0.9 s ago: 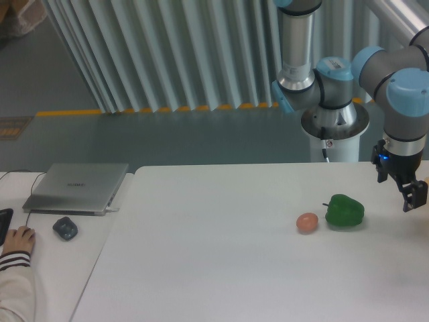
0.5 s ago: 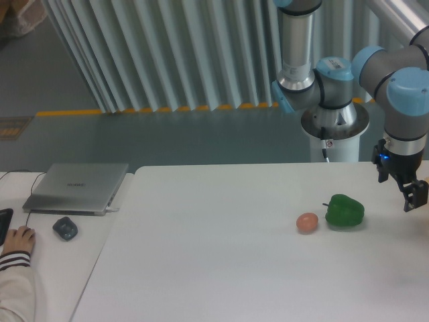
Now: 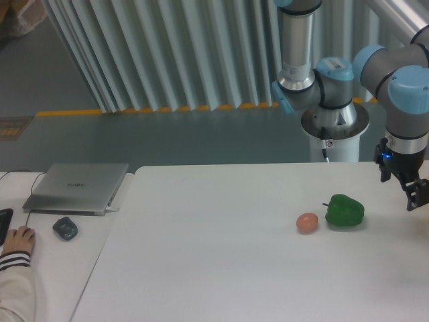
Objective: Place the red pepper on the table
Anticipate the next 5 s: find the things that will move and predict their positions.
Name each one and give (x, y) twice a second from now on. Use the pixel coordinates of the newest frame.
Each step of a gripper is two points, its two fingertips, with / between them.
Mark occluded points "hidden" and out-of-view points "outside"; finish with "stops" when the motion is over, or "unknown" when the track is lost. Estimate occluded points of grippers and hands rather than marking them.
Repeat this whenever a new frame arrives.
gripper: (413, 207)/(387, 181) (413, 209)/(387, 183) outside outside outside outside outside outside outside outside outside

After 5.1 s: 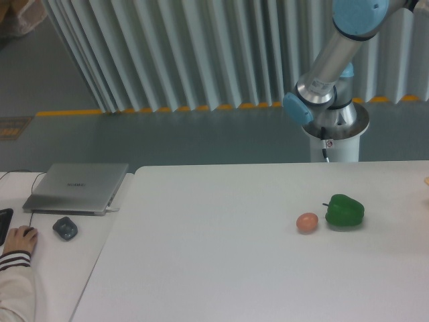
red pepper: hidden hidden hidden hidden hidden hidden hidden hidden (387, 235) (373, 248) (364, 261)
gripper: outside outside outside outside outside outside outside outside (411, 233)/(391, 223) (384, 252)/(366, 242) (376, 265)/(357, 256)

